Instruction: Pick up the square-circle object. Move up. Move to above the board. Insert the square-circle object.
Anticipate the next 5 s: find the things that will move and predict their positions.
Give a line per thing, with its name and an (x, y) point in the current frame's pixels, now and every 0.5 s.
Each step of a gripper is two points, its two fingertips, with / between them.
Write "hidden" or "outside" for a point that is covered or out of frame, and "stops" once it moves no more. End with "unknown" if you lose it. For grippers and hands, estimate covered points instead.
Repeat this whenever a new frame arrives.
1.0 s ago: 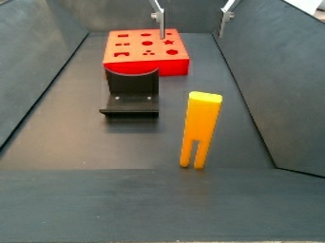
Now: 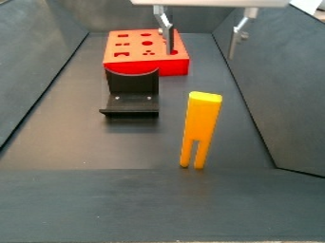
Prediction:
orange two-pronged square-circle peg: (201, 127) (201, 127) (201, 127) (201, 127) (202, 127) (205, 127) (217, 125) (219, 124) (226, 107) (209, 71) (197, 46)
gripper: (173, 52)/(226, 57) (178, 79)/(235, 84) (184, 98)/(244, 104) (187, 112)/(248, 119) (190, 120)/(250, 126) (201, 121)/(238, 125) (207, 118)/(234, 121) (207, 118)/(234, 121) (211, 99)/(240, 102) (193, 65)/(225, 68) (182, 16)/(218, 19)

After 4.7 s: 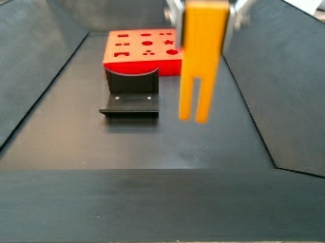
orange two-pronged square-circle peg: (202, 56) (194, 39) (187, 22) hidden hidden hidden hidden (177, 6) (172, 11) (168, 12) (167, 13)
gripper: (185, 45)/(218, 48) (178, 2)/(211, 2) outside outside outside outside outside outside outside outside outside

